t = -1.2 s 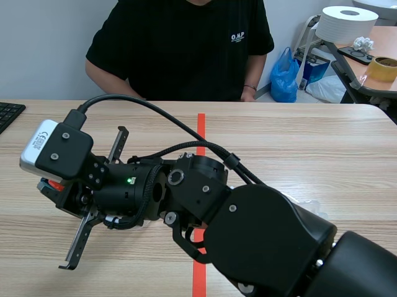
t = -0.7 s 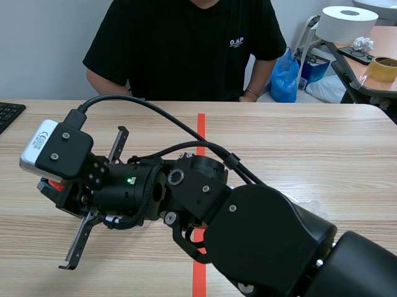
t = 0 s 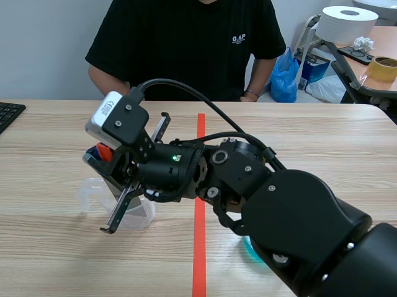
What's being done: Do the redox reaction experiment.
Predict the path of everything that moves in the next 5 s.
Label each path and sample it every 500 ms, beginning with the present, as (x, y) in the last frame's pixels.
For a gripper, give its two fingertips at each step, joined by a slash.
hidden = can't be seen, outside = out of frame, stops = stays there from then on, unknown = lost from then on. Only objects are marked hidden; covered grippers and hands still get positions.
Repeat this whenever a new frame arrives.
metal plate with red clip: (122, 188) (124, 189) (126, 199) (127, 205) stops
robot's right gripper: (87, 153)/(87, 153) (85, 142)/(85, 142) (40, 79)/(41, 78) outside outside outside outside (131, 91)/(178, 31) (195, 182)/(216, 91) (205, 203)/(227, 118) (167, 231)/(188, 151)

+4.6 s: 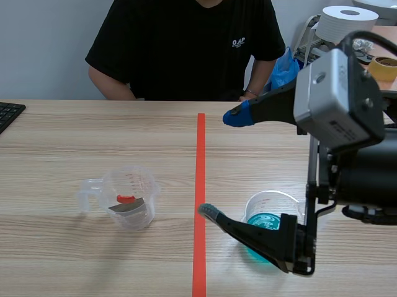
metal plate with red clip: (127, 205) (127, 205) (127, 205) (130, 199) (129, 195) (126, 183) (113, 142) (100, 100) (124, 90) (188, 94) (250, 116)
robot's right gripper: (204, 202)/(228, 121) (158, 231)/(179, 154) (123, 211)/(145, 142) (125, 189)/(138, 146) (131, 168)/(132, 164) (113, 161)/(114, 160) (84, 122)/(85, 120) (76, 34)/(77, 32) (98, 4)/(100, 3) (186, 22)/(187, 21) (255, 51)/(256, 50)

